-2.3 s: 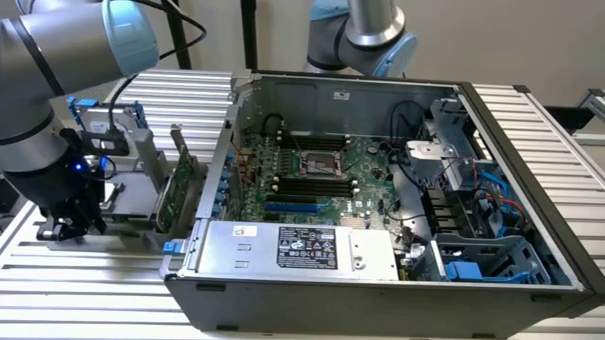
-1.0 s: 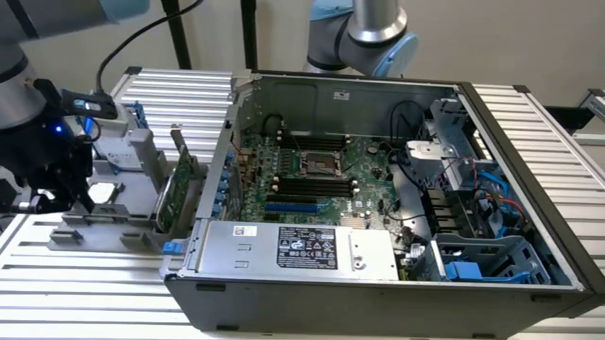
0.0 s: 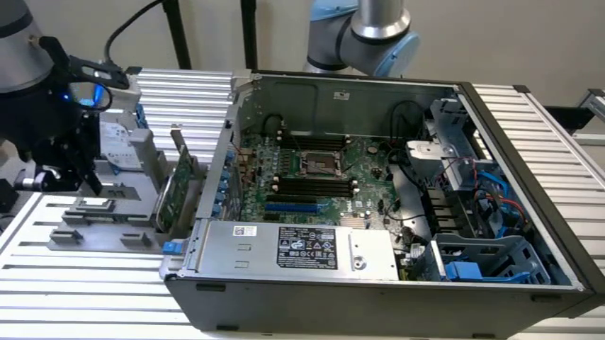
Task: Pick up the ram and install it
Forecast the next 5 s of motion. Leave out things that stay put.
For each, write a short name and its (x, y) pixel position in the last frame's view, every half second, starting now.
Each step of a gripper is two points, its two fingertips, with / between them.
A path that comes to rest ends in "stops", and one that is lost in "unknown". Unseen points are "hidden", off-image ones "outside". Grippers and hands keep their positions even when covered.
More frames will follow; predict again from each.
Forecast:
green RAM stick: (85, 190) (97, 182) (108, 174) (120, 167) (133, 161) (147, 156) (166, 156) (185, 156) (203, 157) (224, 157) (243, 158)
gripper: (92, 193)/(92, 193) (101, 185)/(101, 185) (111, 176)/(111, 176) (123, 168)/(123, 168) (136, 160)/(136, 160) (154, 157)/(154, 157) (173, 157)/(173, 157) (192, 157)/(192, 157) (211, 157)/(211, 157) (229, 158)/(229, 158) (248, 158)/(248, 158)

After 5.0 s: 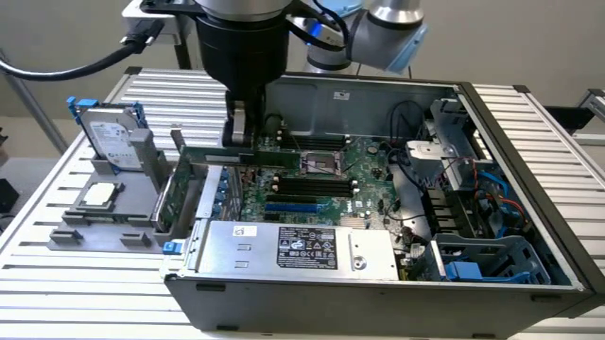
green RAM stick: (243, 158) (263, 158) (280, 156) (292, 150) (303, 145) (311, 139) (316, 133) (320, 127) stops
gripper: (248, 158)/(248, 158) (267, 159)/(267, 159) (286, 159)/(286, 159) (302, 155)/(302, 155) (310, 148)/(310, 148) (316, 140)/(316, 140) (321, 133)/(321, 133) (324, 128)/(324, 128) stops

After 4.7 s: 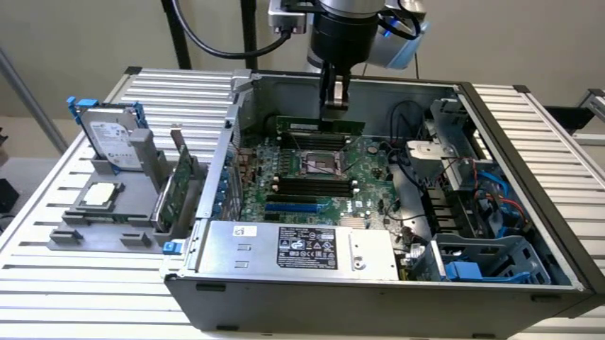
green RAM stick: (320, 126) (320, 126) (320, 128) (319, 131) (319, 136) (319, 140) (319, 145) (319, 150) (320, 157) (320, 161) (319, 164)
gripper: (324, 127)/(324, 127) (324, 127)/(324, 127) (324, 127)/(324, 127) (322, 132)/(322, 132) (321, 136)/(321, 136) (321, 141)/(321, 141) (321, 145)/(321, 145) (321, 151)/(321, 151) (322, 158)/(322, 158) (323, 162)/(323, 162) (323, 166)/(323, 166)

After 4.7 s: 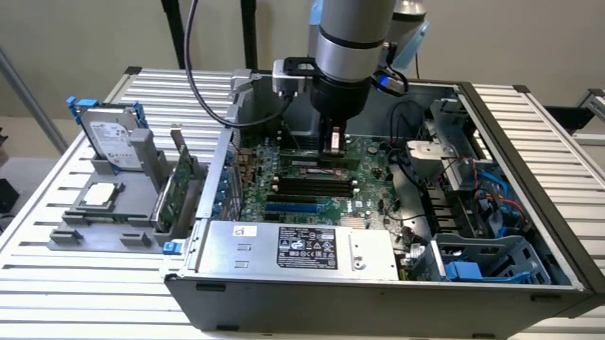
green RAM stick: (320, 162) (319, 165) (318, 169) (318, 172) (318, 175) (317, 177) (317, 180) stops
gripper: (323, 164)/(323, 164) (322, 167)/(322, 167) (322, 169)/(322, 169) (321, 173)/(321, 173) (321, 176)/(321, 176) (320, 180)/(320, 180) (320, 182)/(320, 182) stops

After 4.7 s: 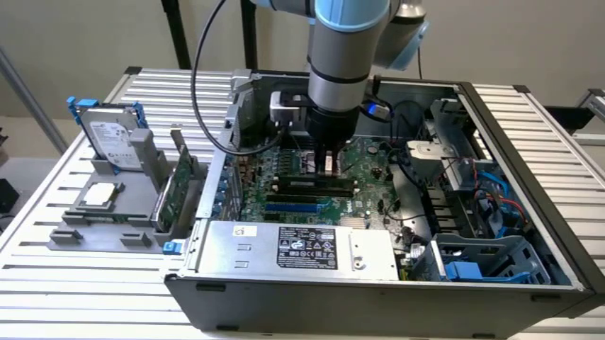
gripper: (319, 184)/(319, 184) (320, 185)/(320, 185) (320, 186)/(320, 186) (320, 186)/(320, 186) (320, 186)/(320, 186) (319, 186)/(319, 186) (319, 187)/(319, 187) (319, 165)/(321, 201) (319, 162)/(321, 198) (320, 156)/(322, 192) (320, 178)/(320, 178)

